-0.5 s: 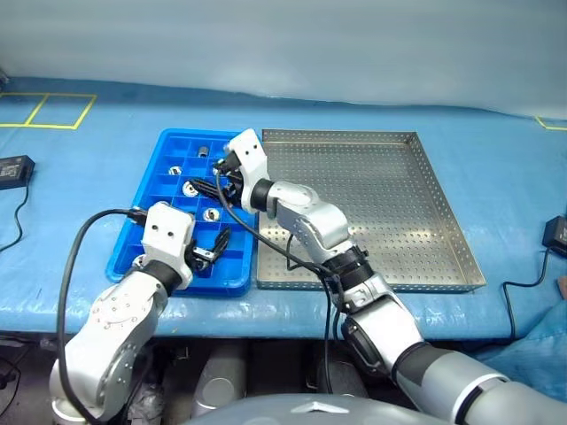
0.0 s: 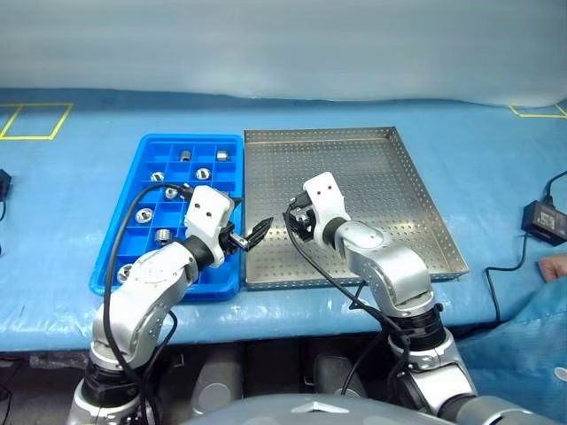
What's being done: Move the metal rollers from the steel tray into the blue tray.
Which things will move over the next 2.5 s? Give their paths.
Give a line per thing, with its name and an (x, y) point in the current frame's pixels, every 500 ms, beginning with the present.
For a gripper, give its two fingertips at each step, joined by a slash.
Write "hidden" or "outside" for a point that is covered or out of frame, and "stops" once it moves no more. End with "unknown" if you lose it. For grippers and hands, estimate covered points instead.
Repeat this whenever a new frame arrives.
left gripper: (271, 217)/(273, 220) (272, 221)/(274, 224) (267, 222)/(268, 225) (221, 237)/(223, 239) (210, 238)/(212, 241) (233, 228)/(236, 231)
right gripper: (299, 235)/(307, 230) (299, 235)/(306, 231) (301, 232)/(307, 229) (235, 201)/(238, 196) (219, 219)/(223, 214) (232, 197)/(235, 194)

